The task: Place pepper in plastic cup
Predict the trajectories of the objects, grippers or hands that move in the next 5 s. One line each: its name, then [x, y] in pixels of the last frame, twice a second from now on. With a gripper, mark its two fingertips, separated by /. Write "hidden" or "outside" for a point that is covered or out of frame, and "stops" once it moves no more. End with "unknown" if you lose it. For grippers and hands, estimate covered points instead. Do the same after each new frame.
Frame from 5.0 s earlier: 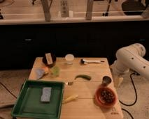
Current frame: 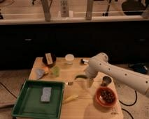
green chili pepper: [84, 77] [84, 77] [84, 78] [84, 78] [85, 78] [85, 78] [85, 79] [85, 79] stops
robot's right gripper: [88, 87]/[84, 73] [86, 86]/[82, 72] [85, 86]/[82, 73] [85, 86]/[82, 73] [85, 87]/[81, 73] [84, 86]/[81, 76] [84, 87]/[81, 76] [84, 85]/[82, 77] [84, 85]/[82, 78] [84, 83]/[83, 81] [83, 81]/[83, 79]

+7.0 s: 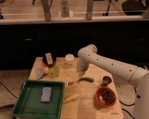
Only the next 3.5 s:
green chili pepper: [86, 80] [86, 80] [86, 80] [86, 80] [86, 80] [86, 79] [86, 77] [85, 75]
robot's right gripper: [80, 79]/[76, 71] [82, 81]/[78, 69] [85, 82]/[81, 70] [87, 84]/[84, 73] [86, 82]/[85, 77] [85, 79]/[85, 79] [85, 77]/[84, 76] [84, 75]/[84, 75]

